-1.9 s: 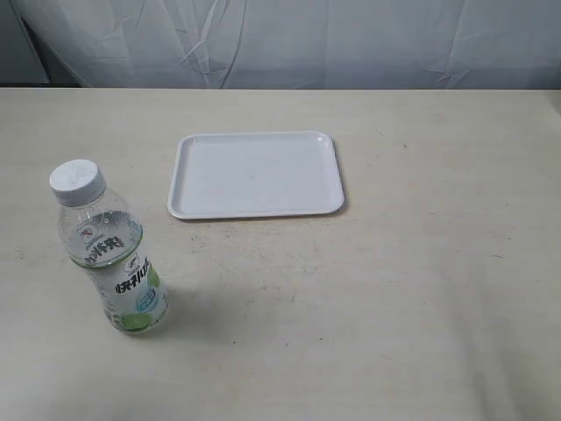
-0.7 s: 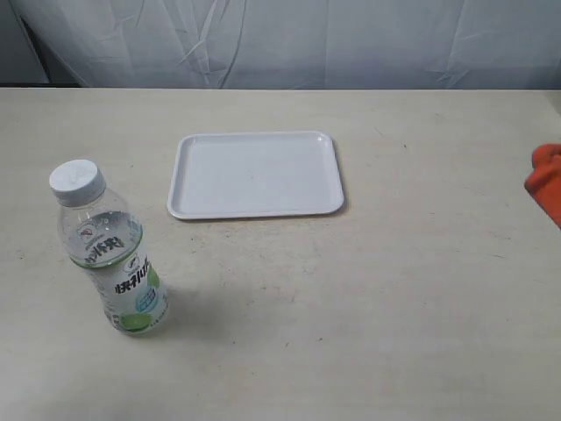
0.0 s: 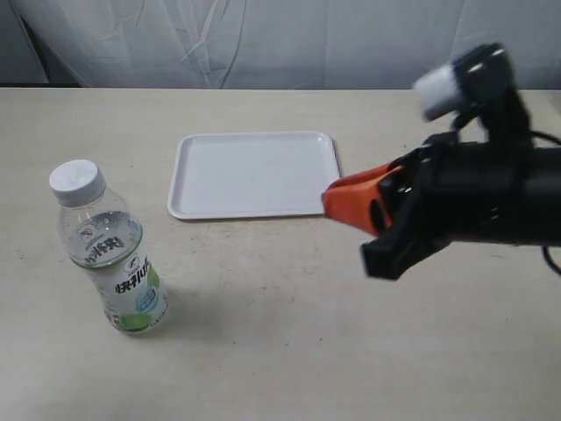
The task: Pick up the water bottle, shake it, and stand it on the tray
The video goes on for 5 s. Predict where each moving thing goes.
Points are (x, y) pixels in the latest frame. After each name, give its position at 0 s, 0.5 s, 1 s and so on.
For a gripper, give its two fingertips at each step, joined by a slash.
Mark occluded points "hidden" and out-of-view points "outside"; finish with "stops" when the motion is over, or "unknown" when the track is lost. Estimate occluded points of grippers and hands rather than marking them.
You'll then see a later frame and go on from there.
clear water bottle with white cap: (112, 252) (112, 252) (112, 252) (113, 252) (132, 209) (160, 159) (189, 114) (227, 83) (243, 86) (281, 74) (272, 60)
robot's right gripper: (318, 208)/(330, 197) (161, 289)/(221, 223) (85, 313)/(162, 237) (73, 294)/(150, 224) (85, 281)/(134, 234) (191, 149)/(244, 110) (198, 123)/(258, 92) (211, 79)/(268, 68) (226, 107)/(279, 81) (240, 92)/(295, 66) (244, 92)/(296, 86)

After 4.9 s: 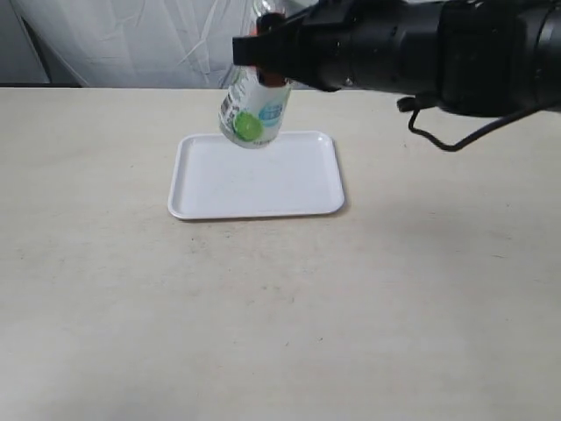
clear water bottle with white cap: (270, 56) (282, 89) (284, 119) (269, 116) (249, 106) (244, 106) (244, 110) stops
robot's right gripper: (240, 57)/(295, 54) (252, 105)/(304, 93) (256, 142)/(306, 126) (258, 126)/(309, 111) (243, 106)/(295, 89) (229, 114)/(274, 90) (224, 125)/(261, 107) (224, 128)/(261, 110) (215, 131)/(274, 106) (230, 145)/(291, 115) (248, 165)/(312, 126)

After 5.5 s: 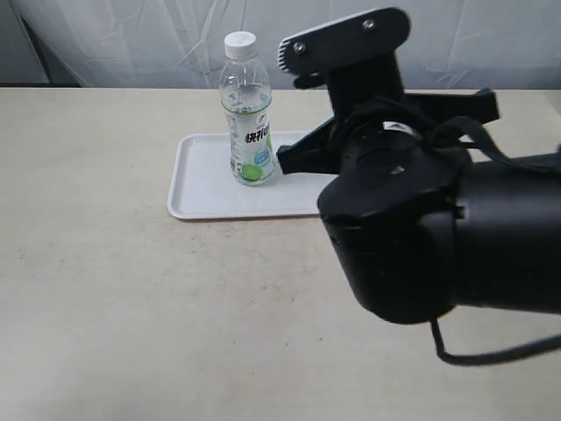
robot's right gripper: (375, 104)/(377, 103) (377, 81)/(379, 80) (371, 82)/(373, 82) (391, 55)/(393, 54) outside outside outside outside stops

